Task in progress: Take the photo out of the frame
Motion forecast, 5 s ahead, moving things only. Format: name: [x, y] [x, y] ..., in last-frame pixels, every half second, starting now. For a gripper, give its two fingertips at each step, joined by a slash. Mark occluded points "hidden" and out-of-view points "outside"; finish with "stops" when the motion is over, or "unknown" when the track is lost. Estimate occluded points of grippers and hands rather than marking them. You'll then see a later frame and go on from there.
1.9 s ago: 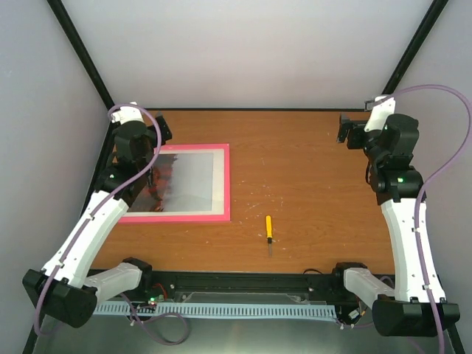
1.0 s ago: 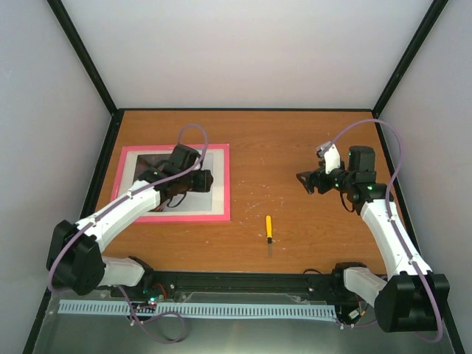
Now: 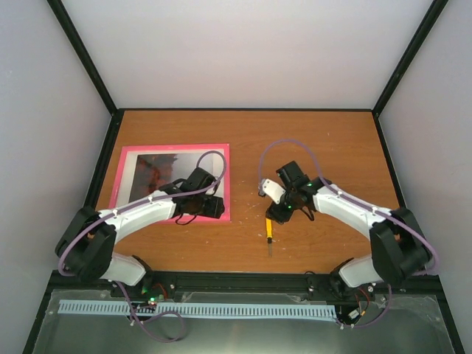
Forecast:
yellow screwdriver: [269, 234] [269, 234] [274, 234] [274, 234] [274, 234] [291, 230] [308, 225] [332, 230] [347, 236] stops
robot's left gripper: [209, 208]/[224, 210] [206, 206]/[222, 207] [206, 206]/[222, 208] [207, 204]/[223, 206] [206, 203]/[222, 205] [205, 203]/[221, 205] [206, 203]/[222, 204] [209, 204]/[225, 205] [210, 202]/[226, 204] [201, 188]/[220, 189] [188, 200]/[206, 197]
robot's right gripper: [268, 216]/[276, 201] [264, 226]/[275, 209] [272, 227]/[281, 211] [273, 231]/[274, 212] [278, 237]/[273, 224] [277, 234]/[274, 227] [293, 228]/[292, 224] [348, 236]/[349, 232] [348, 240]/[351, 227] [288, 220]/[287, 204] [256, 203]/[254, 187]

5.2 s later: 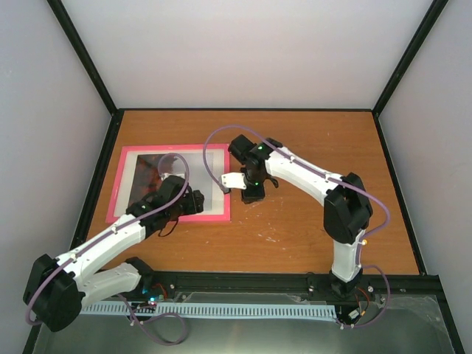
pink picture frame: [172, 182] [172, 182] [172, 182] [195, 182] [223, 180] [229, 179] [232, 179] [232, 179] [222, 183] [226, 181] [228, 181]
robot's left gripper: [183, 200]/[203, 197] [175, 206]/[194, 199] [174, 208]/[192, 201] [184, 206]/[201, 203] [210, 199]/[225, 207] [230, 196]/[239, 211] [238, 201]/[242, 215] [240, 210]/[242, 221] [238, 214]/[240, 220] [247, 210]/[249, 215] [251, 205]/[252, 211]
robot's right gripper: [247, 203]/[245, 189] [225, 218]/[224, 208] [221, 221]/[220, 212] [243, 220]/[243, 215] [281, 218]/[281, 210] [279, 196]/[287, 180] [277, 193]/[287, 181] [278, 192]/[288, 179] [283, 200]/[290, 186] [285, 222]/[286, 207] [284, 214]/[283, 198]

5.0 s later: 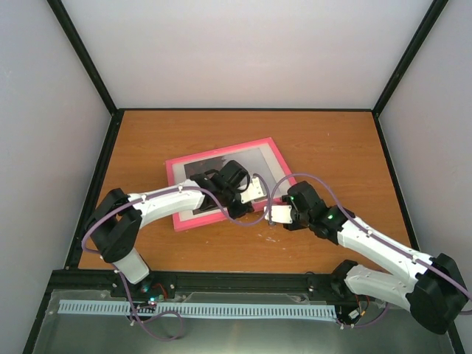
pink picture frame: [228, 181] [231, 179] [235, 179] [233, 179] [235, 179] [236, 172] [259, 135] [282, 121] [288, 127] [297, 140] [286, 153]
robot's left gripper: [251, 205]/[253, 211] [254, 200]/[256, 205] [258, 198]/[260, 203] [254, 196]/[258, 204] [193, 134]/[219, 148] [157, 146]/[186, 150] [159, 158]/[186, 158] [158, 158]/[186, 159] [160, 158]/[188, 159] [162, 159]/[190, 160] [167, 159]/[194, 162]
robot's right gripper: [284, 214]/[283, 198] [278, 206]/[276, 190] [271, 201]/[268, 189] [268, 195]/[266, 189] [271, 188]/[270, 182] [279, 179]/[279, 172] [288, 145]/[291, 139] [292, 127]/[297, 124] [304, 126]/[308, 125] [320, 135]/[324, 137] [313, 161]/[315, 164]

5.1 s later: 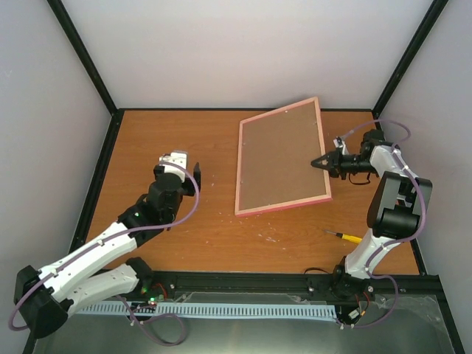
pink picture frame: [282, 157] [278, 165] [274, 171] [273, 174] [264, 181] [256, 188] [253, 192] stops
robot's left gripper: [171, 161]/[198, 164] [208, 177]/[227, 178] [217, 189]/[233, 189] [225, 192]/[233, 192] [217, 204]/[221, 204] [205, 212]/[209, 212] [200, 206]/[215, 207] [190, 138]/[221, 141] [204, 152]/[231, 161] [213, 152]/[237, 169] [208, 148]/[234, 164]
robot's right gripper: [311, 164]/[313, 167] [307, 180]/[310, 183] [305, 187]/[309, 191] [305, 191]/[309, 195] [300, 193]/[309, 198] [297, 191]/[307, 196] [308, 168]/[319, 166] [322, 181]/[338, 170] [329, 222]/[343, 209] [334, 232]/[344, 219] [333, 234]/[340, 225]

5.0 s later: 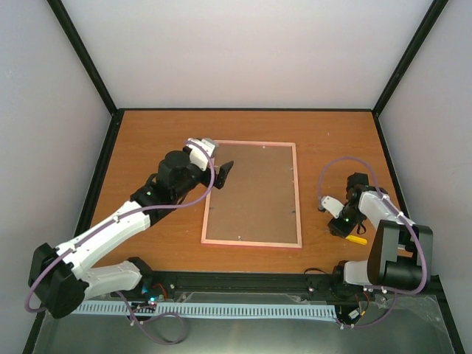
yellow screwdriver: [348, 237] [341, 229] [310, 197] [295, 193] [285, 197] [277, 201] [267, 189] [260, 181] [264, 190] [267, 204] [267, 212]
robot's left gripper: [207, 147]/[233, 163] [192, 144]/[221, 153] [211, 150]/[234, 163] [255, 177]/[263, 186] [269, 191]/[276, 198] [279, 192]/[280, 194] [261, 177]/[263, 177] [255, 172]/[257, 172] [234, 170]/[251, 172] [243, 190]/[250, 206] [247, 200]/[249, 211]
robot's right gripper: [333, 234]/[340, 225] [327, 218]/[328, 218] [307, 174]/[308, 174] [272, 187]/[272, 186] [271, 185]/[271, 185] [271, 185]/[271, 185] [274, 187]/[277, 175] [265, 201]/[268, 191] [273, 195]/[274, 192] [273, 212]/[274, 209] [272, 217]/[272, 214]

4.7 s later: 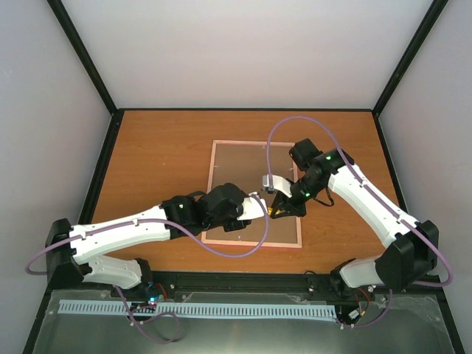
pink picture frame: [253, 192] [253, 192] [253, 192] [253, 192] [253, 192] [253, 192] [253, 192] [253, 192] [261, 195] [269, 197] [271, 198]
yellow screwdriver: [267, 211] [266, 214] [258, 208] [264, 201] [263, 200] [265, 198] [269, 196] [272, 193] [272, 194] [261, 183] [248, 181]
robot's left gripper: [248, 198]/[252, 213] [248, 207]/[248, 213] [250, 209]/[252, 213] [255, 205]/[257, 209] [250, 199]/[257, 208] [208, 214]/[228, 214] [193, 222]/[207, 220] [200, 216]/[209, 214] [212, 211]/[216, 211] [221, 212]/[224, 212] [214, 225]/[221, 226]
robot's right gripper: [272, 216]/[272, 213] [272, 219]/[272, 215] [271, 201]/[273, 188] [265, 198]/[265, 191] [263, 197]/[263, 196] [275, 192]/[276, 189] [275, 190]/[276, 188] [275, 191]/[276, 188] [274, 192]/[276, 189] [260, 196]/[261, 194] [243, 169]/[245, 167]

